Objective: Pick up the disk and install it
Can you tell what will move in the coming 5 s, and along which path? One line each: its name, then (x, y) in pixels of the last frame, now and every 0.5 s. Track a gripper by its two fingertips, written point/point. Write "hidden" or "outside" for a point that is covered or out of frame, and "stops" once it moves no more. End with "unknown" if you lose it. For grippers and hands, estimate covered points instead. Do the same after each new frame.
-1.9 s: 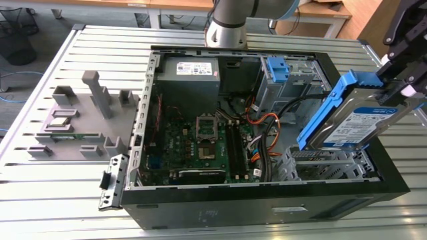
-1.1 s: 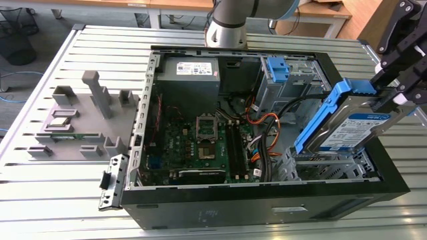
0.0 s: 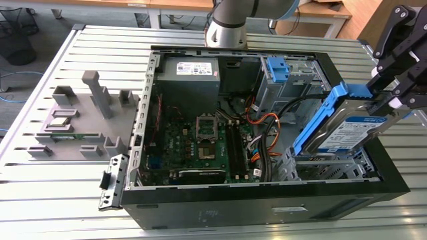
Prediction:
hard disk in blue caddy: (348, 123) (348, 123) (347, 124) (346, 124) (345, 126) (344, 128) (343, 130) (340, 133) (337, 136) (335, 139) (332, 142)
gripper: (365, 97)/(374, 112) (365, 97)/(373, 112) (364, 97)/(373, 112) (363, 98)/(372, 113) (363, 99)/(371, 114) (361, 101)/(369, 116) (358, 105)/(365, 119) (354, 109)/(361, 123) (350, 113)/(357, 127) (347, 117)/(354, 131) (344, 121)/(350, 135)

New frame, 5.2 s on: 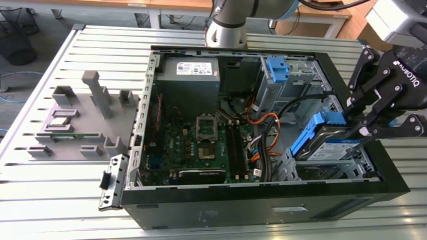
hard disk in blue caddy: (331, 143) (328, 146) (326, 148) (324, 150) (320, 154) (316, 159) (312, 163) (310, 166) stops
gripper: (342, 122)/(349, 136) (339, 126)/(346, 140) (336, 129)/(342, 143) (335, 131)/(341, 145) (335, 131)/(341, 145) (334, 127)/(343, 148) (334, 128)/(343, 149) (333, 130)/(342, 151) (332, 132)/(341, 153) stops

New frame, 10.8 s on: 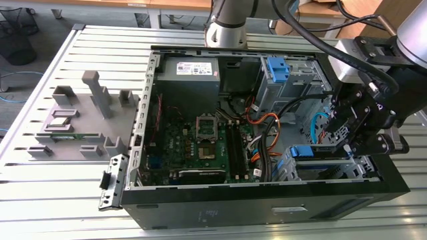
gripper: (329, 131)/(337, 152) (328, 129)/(336, 149) (327, 126)/(334, 146) (325, 124)/(333, 143) (324, 121)/(331, 141) (323, 118)/(330, 137) (321, 115)/(328, 133) (320, 113)/(327, 131) (322, 112)/(329, 130) (323, 110)/(330, 128) (323, 108)/(329, 126)

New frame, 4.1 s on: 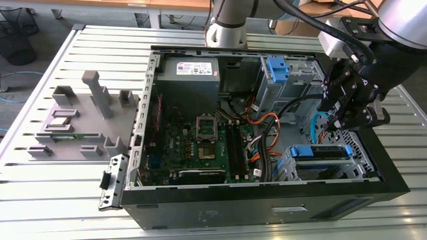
gripper: (323, 112)/(329, 129) (323, 110)/(330, 128) (323, 108)/(330, 126) (327, 108)/(333, 126) (331, 108)/(338, 125) (332, 109)/(339, 126) (334, 113)/(342, 130) stops

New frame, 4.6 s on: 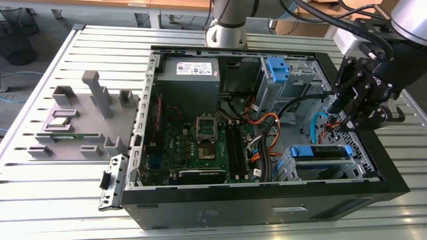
gripper: (332, 114)/(340, 131) (333, 114)/(341, 131) (333, 114)/(341, 131) (333, 116)/(339, 129) (334, 117)/(339, 128) (334, 119)/(338, 126) stops

